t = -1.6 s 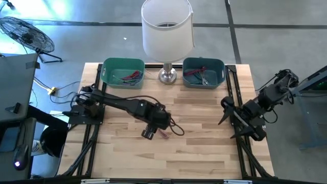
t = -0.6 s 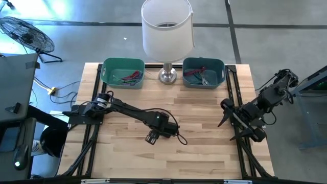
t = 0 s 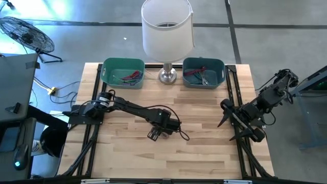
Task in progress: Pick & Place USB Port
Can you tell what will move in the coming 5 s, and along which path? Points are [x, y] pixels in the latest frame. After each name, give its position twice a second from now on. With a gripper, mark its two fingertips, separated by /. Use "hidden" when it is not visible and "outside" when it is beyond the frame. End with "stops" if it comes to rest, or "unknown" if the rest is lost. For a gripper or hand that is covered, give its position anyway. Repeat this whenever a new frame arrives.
red bundled USB cable: [162, 133] hidden hidden hidden hidden [135, 82] [133, 81] [129, 79] [126, 77] [124, 75] [123, 73]
robot's left gripper: [162, 124]/[159, 130] [161, 126]/[158, 131] [161, 128]/[157, 133] [157, 130]/[156, 130] [148, 114]/[148, 115] [136, 88]/[136, 88] [117, 80]/[118, 81] [118, 69]/[118, 69] [117, 66]/[118, 69] [128, 72]/[128, 77] [145, 78]/[145, 78]
robot's right gripper: [230, 140]/[218, 128] [230, 140]/[218, 128] [230, 141]/[218, 128] [230, 141]/[219, 128] [230, 140]/[218, 128] [227, 137]/[216, 124] [221, 131]/[213, 118] [215, 127]/[209, 113] [206, 130]/[201, 117] [204, 127]/[201, 113] [213, 102]/[213, 101]

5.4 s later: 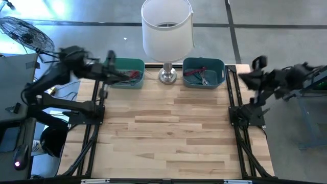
robot's left gripper: [133, 78]/[133, 78] [115, 77]/[115, 77] [111, 81]/[111, 81] [118, 92]/[118, 92] [127, 102]/[127, 102] [130, 107]/[130, 107] [132, 110]/[132, 110] [132, 111]/[132, 111] [132, 109]/[132, 109] stops
robot's right gripper: [235, 78]/[235, 78] [247, 66]/[247, 66] [244, 74]/[244, 74] [237, 85]/[237, 85] [231, 90]/[231, 90] [225, 95]/[225, 95] [220, 98]/[220, 98] [219, 99]/[219, 99] [219, 99]/[219, 99] [215, 104]/[215, 104] [209, 117]/[209, 117]

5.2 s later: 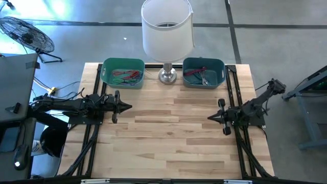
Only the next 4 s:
robot's right gripper: [208, 118]/[208, 118] [205, 115]/[205, 115] [204, 112]/[204, 112] stops

